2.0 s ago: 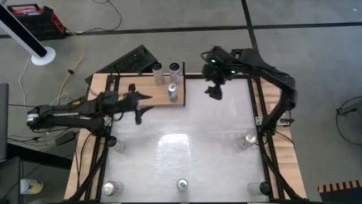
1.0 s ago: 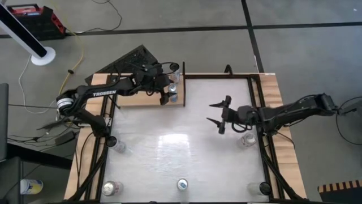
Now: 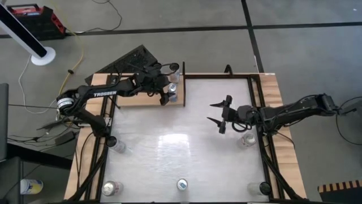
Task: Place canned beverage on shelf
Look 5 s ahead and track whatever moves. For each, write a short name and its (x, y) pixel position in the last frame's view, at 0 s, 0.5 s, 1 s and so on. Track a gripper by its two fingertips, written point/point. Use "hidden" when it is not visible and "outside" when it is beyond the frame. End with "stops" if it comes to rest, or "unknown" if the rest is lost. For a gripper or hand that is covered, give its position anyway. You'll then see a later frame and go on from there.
slim blue and silver can: (173, 93) (173, 93) (172, 93) (164, 91) (152, 87) (144, 81) (144, 77) stops
robot's left gripper: (172, 84)/(176, 93) (172, 83)/(176, 93) (172, 84)/(175, 90) (163, 83)/(166, 89) (149, 78)/(154, 84) (140, 73)/(146, 78) (141, 69)/(146, 74) stops

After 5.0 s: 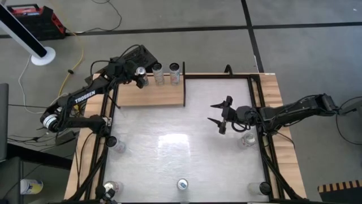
robot's left gripper: (140, 69)/(145, 73) (140, 69)/(145, 73) (140, 69)/(145, 73) (141, 68)/(147, 73) (140, 69)/(146, 74) (138, 68)/(145, 74) (135, 66)/(143, 72) (142, 79)/(146, 86) (149, 111)/(146, 122) (149, 123)/(144, 135) (152, 128)/(148, 140)
robot's right gripper: (207, 118)/(210, 106) (207, 118)/(211, 106) (207, 118)/(210, 106) (207, 118)/(211, 106) (207, 118)/(210, 106) (207, 118)/(210, 106) (207, 118)/(210, 106) (206, 118)/(209, 106) (201, 125)/(203, 114) (211, 146)/(214, 134) (237, 142)/(244, 131)

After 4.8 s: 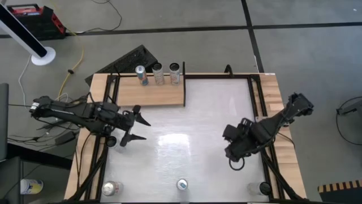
silver can with red lettering: hidden (247, 141) hidden (247, 141) (246, 141) (231, 137) (206, 130) (202, 129) (204, 123) (202, 124) hidden
robot's right gripper: (230, 145)/(236, 133) (244, 136)/(253, 128) (247, 141)/(257, 133) (247, 142)/(256, 134) (246, 145)/(254, 137) (233, 143)/(239, 135) (208, 133)/(212, 124) (201, 135)/(205, 126) (201, 130)/(206, 121) (200, 133)/(205, 123) (195, 137)/(199, 126)

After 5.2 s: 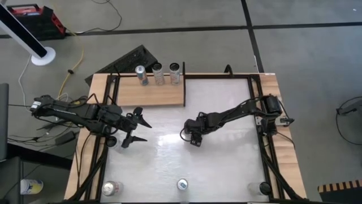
silver can with red lettering: hidden (171, 122) (170, 115) (172, 112) (174, 112) (175, 110) (177, 109) (178, 109) (177, 110) (175, 109) (174, 109)
robot's left gripper: (152, 128)/(148, 140) (156, 114)/(157, 126) (156, 106)/(159, 114) (163, 107)/(165, 113) (169, 109)/(171, 115) (169, 108)/(172, 114) (174, 109)/(178, 114) stops
robot's right gripper: (193, 135)/(196, 125) (166, 128)/(170, 116) (168, 117)/(172, 106) (171, 115)/(175, 104) (174, 116)/(177, 105) (176, 115)/(178, 104) (179, 114)/(181, 104) (180, 115)/(181, 104) (180, 115)/(181, 105) (176, 114)/(178, 104) (174, 114)/(177, 103)

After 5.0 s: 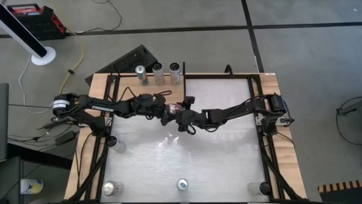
silver can with red lettering: (174, 109) (174, 110) (173, 111) (165, 106) (152, 98) (135, 99) (133, 97) stops
robot's left gripper: (174, 109)/(178, 116) (174, 109)/(177, 115) (174, 108)/(178, 114) (172, 109)/(175, 114) (147, 92)/(151, 101) (135, 92)/(134, 102) (133, 91)/(133, 101) (135, 90)/(134, 101) (133, 87)/(132, 99) (128, 85)/(127, 96) (120, 82)/(121, 93)
robot's right gripper: (174, 114)/(177, 103) (175, 118)/(177, 107) (175, 119)/(177, 108) (176, 121)/(177, 107) (184, 120)/(186, 107) stops

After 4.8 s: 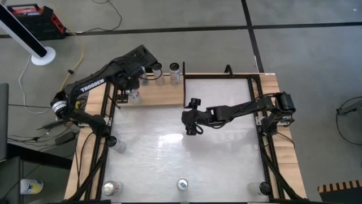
silver can with red lettering: (134, 95) (134, 95) (134, 95) (134, 95) (131, 92) (130, 88) (129, 85) (126, 81) (126, 79) stops
robot's left gripper: (123, 83)/(123, 95) (123, 90)/(125, 99) (136, 97)/(136, 97) (137, 95)/(137, 95) (132, 90)/(132, 90) (130, 86)/(130, 86) (130, 84)/(130, 84) (127, 82)/(127, 82) (126, 81)/(126, 81) (125, 80)/(125, 80) (129, 86)/(129, 86)

